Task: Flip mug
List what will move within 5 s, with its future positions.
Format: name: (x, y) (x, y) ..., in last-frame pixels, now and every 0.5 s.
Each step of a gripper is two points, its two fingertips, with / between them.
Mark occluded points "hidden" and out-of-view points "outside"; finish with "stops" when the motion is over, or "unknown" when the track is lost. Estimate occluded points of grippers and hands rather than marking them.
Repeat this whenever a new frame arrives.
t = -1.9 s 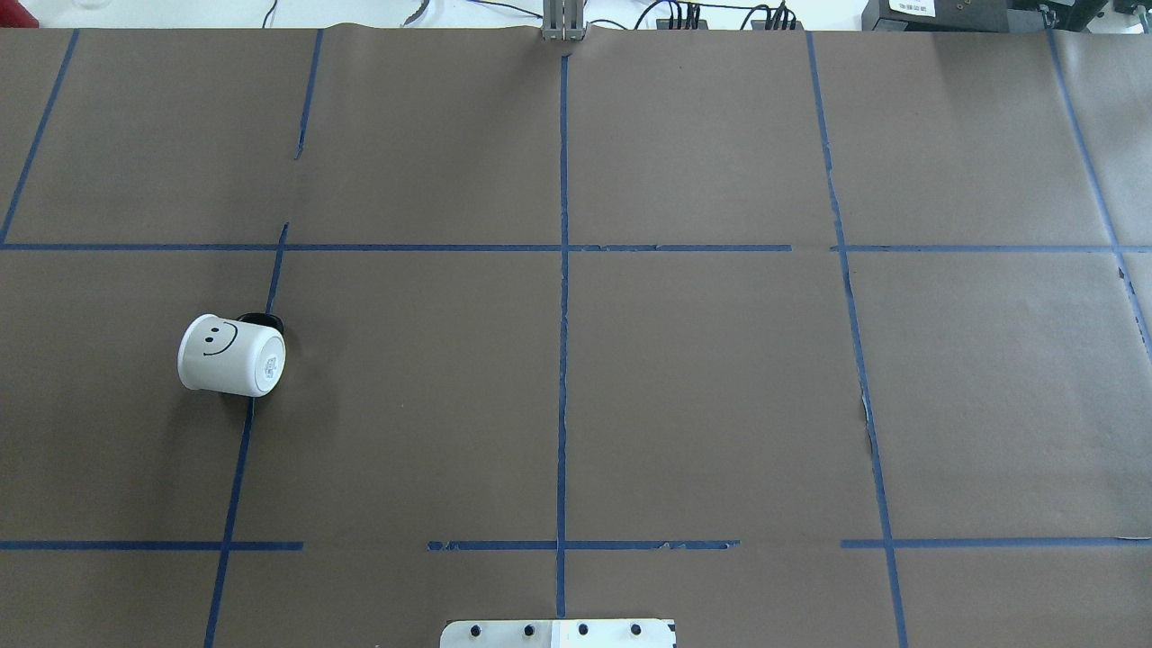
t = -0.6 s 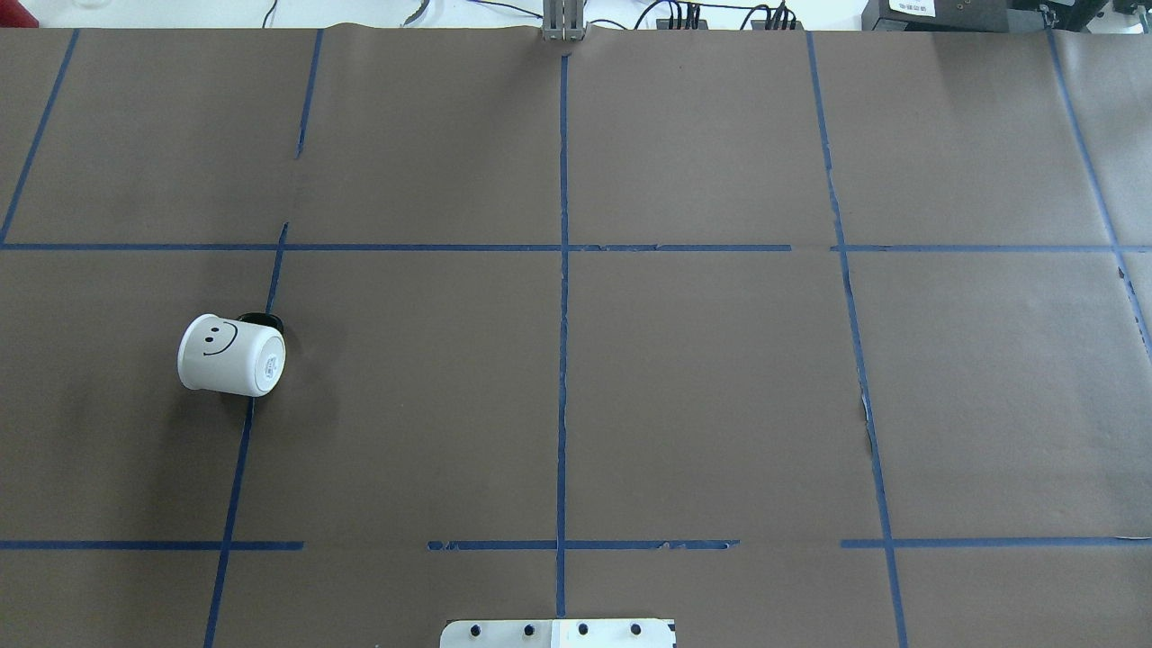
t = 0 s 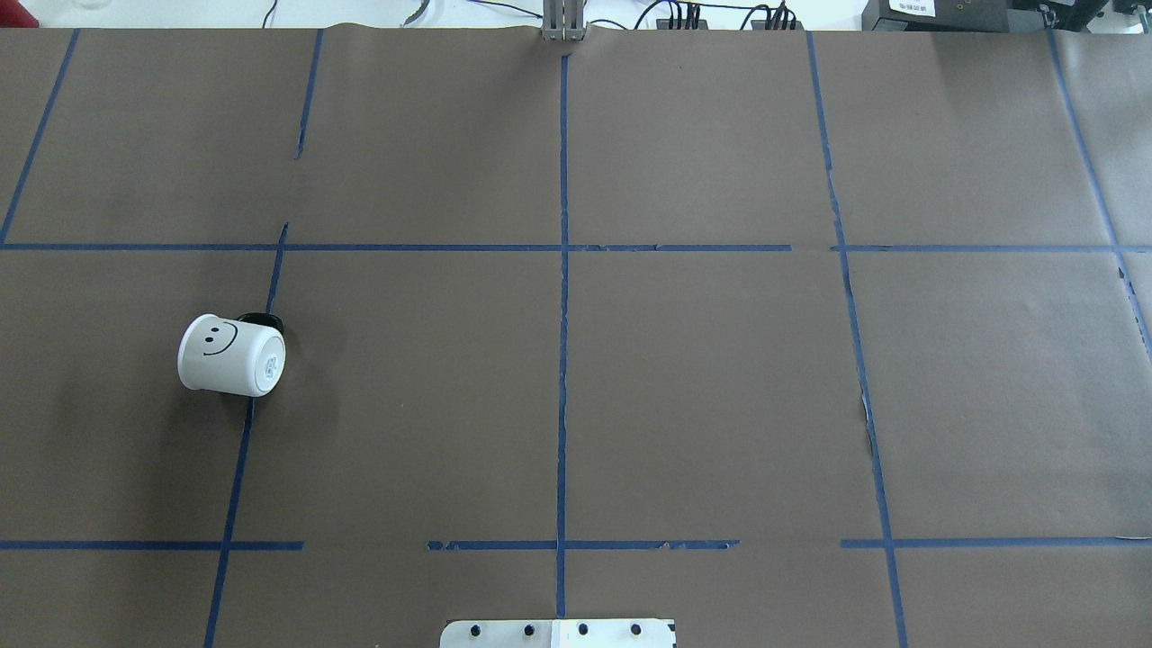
black two-finger gripper: outside outside outside (127, 271)/(106, 299) (171, 275)/(156, 301) (186, 286)/(176, 316) (199, 295)/(192, 328) (211, 306)/(200, 338) (213, 324)/(203, 354) (216, 339)/(209, 362) (223, 345)/(218, 357)

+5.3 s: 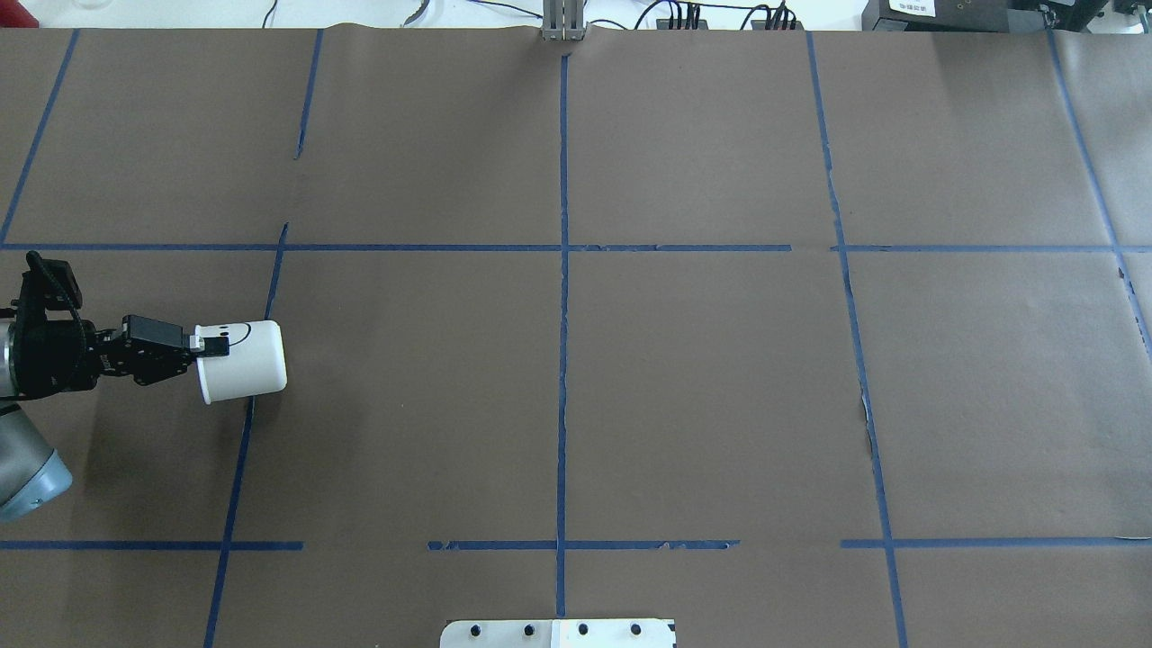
white smiley mug with black handle: (241, 360) (303, 339) (365, 319) (428, 302) (497, 310) (548, 316) hidden hidden hidden hidden hidden
black two-finger gripper: (227, 344)/(223, 355) (299, 318)/(293, 329) (370, 293)/(363, 303) (443, 272)/(434, 282) (519, 289)/(509, 294) (575, 299)/(564, 301) (591, 303)/(580, 304) (596, 310)/(585, 310) (596, 316)/(585, 316) (605, 312)/(578, 314) (605, 256)/(571, 256)

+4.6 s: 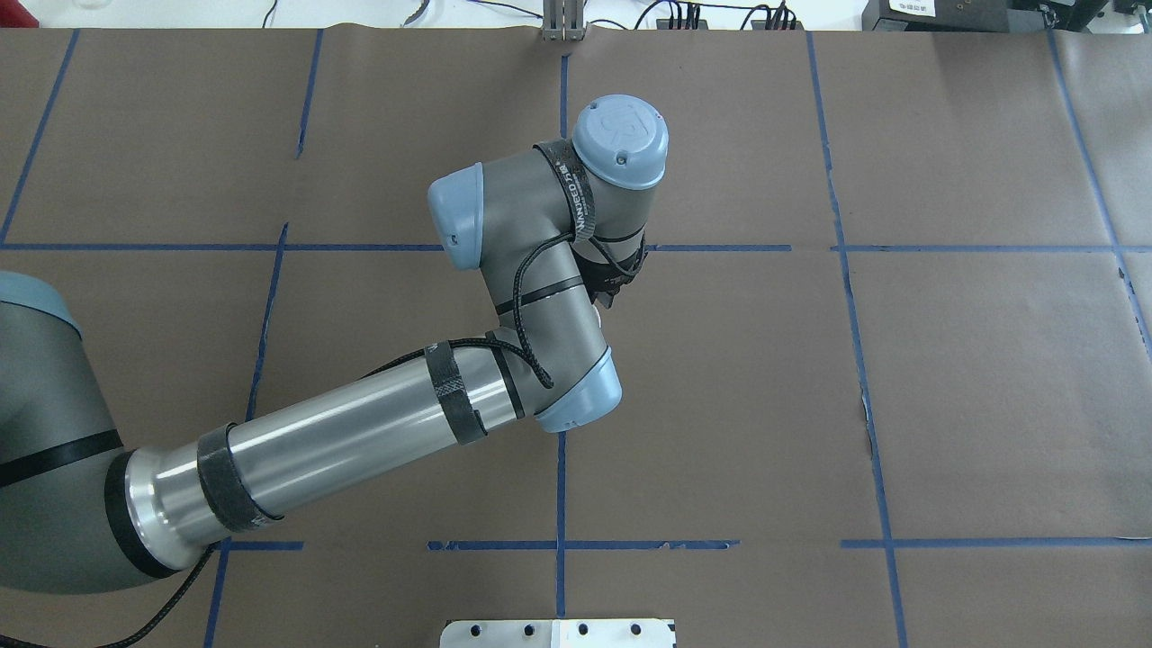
black two-finger gripper: (607, 311)/(576, 313) (573, 234)/(534, 236) (343, 116)/(264, 128) (207, 47)/(104, 65) outside outside outside outside outside outside outside

